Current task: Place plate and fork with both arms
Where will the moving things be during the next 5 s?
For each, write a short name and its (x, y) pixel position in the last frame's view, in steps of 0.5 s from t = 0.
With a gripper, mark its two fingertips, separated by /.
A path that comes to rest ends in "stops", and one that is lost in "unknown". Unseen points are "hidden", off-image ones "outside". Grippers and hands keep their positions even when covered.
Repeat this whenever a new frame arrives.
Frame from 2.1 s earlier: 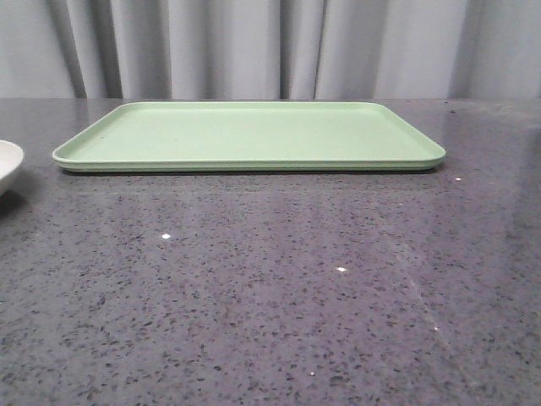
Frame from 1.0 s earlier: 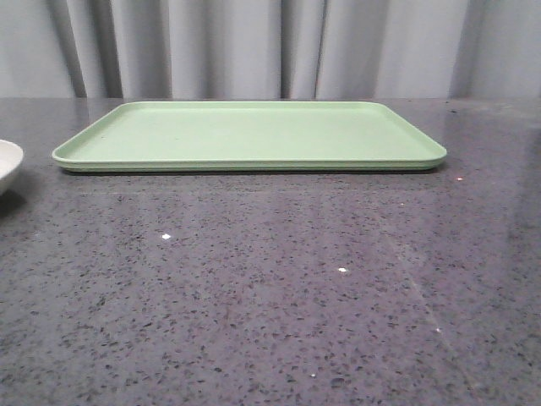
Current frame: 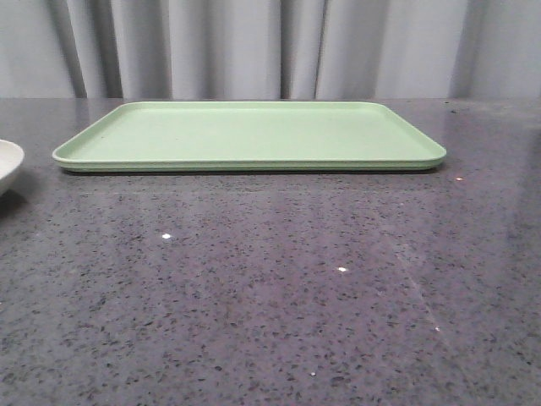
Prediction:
pale pink plate: (8, 165) (8, 165) (8, 165) (8, 165) (8, 165) (7, 164) (4, 160) (8, 163) (15, 119) (89, 61) (201, 79)
yellow fork: hidden hidden hidden hidden hidden hidden hidden hidden hidden (104, 64) (232, 81)
light blue spoon: hidden hidden hidden hidden hidden hidden hidden hidden hidden (80, 47) (203, 76)
robot's left gripper: outside outside outside outside outside outside outside outside outside outside (142, 66)/(144, 64)

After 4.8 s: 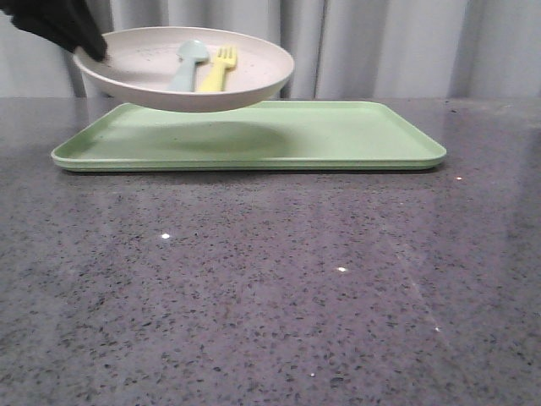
pale pink plate: (184, 69) (227, 94) (244, 114) (245, 125) stops
yellow fork: (218, 71) (254, 95) (268, 115) (268, 124) stops
light blue spoon: (188, 66) (226, 92) (241, 113) (241, 122) stops
robot's left gripper: (91, 53)/(93, 52) (160, 93)/(162, 92) (163, 112)/(166, 111) (155, 118)/(173, 109) (120, 56)/(148, 46) outside outside outside outside stops
robot's right gripper: outside outside outside outside outside outside outside outside (305, 10)/(359, 14) (259, 90)/(309, 93) (265, 119)/(313, 118)

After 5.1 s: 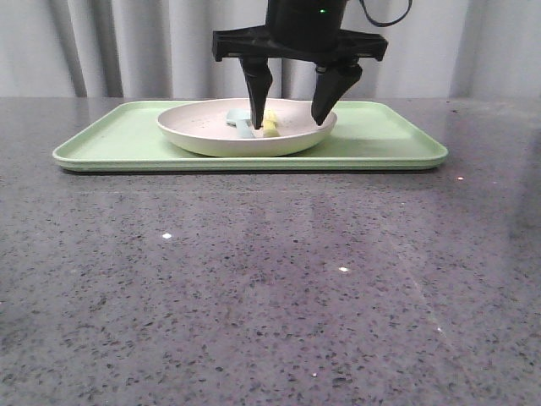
yellow fork: (269, 126) (271, 126) (276, 126) (277, 122) (294, 104) (352, 98) (382, 103) (371, 126) (369, 132) stops
robot's right gripper: (265, 118)/(313, 117) (264, 134)/(311, 133) (277, 136)/(295, 136) (277, 137)/(295, 136) (287, 91)/(306, 92) (363, 66)/(383, 67) (374, 100)/(393, 101) (364, 130)/(382, 131) (363, 130)/(382, 132) (357, 130)/(387, 132) (367, 91)/(400, 93)

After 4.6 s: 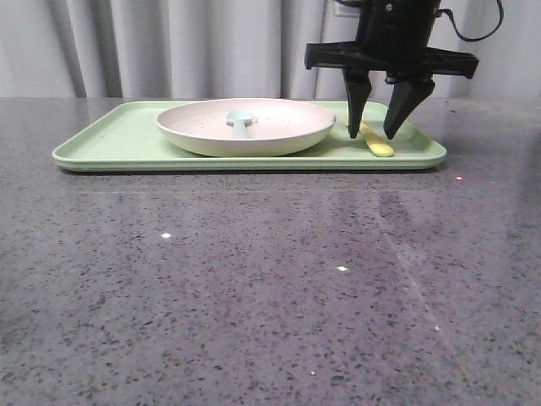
robot's right gripper: (357, 129)/(388, 131) (373, 88)/(407, 91) (440, 66)/(481, 72) (539, 9)/outside outside outside stops

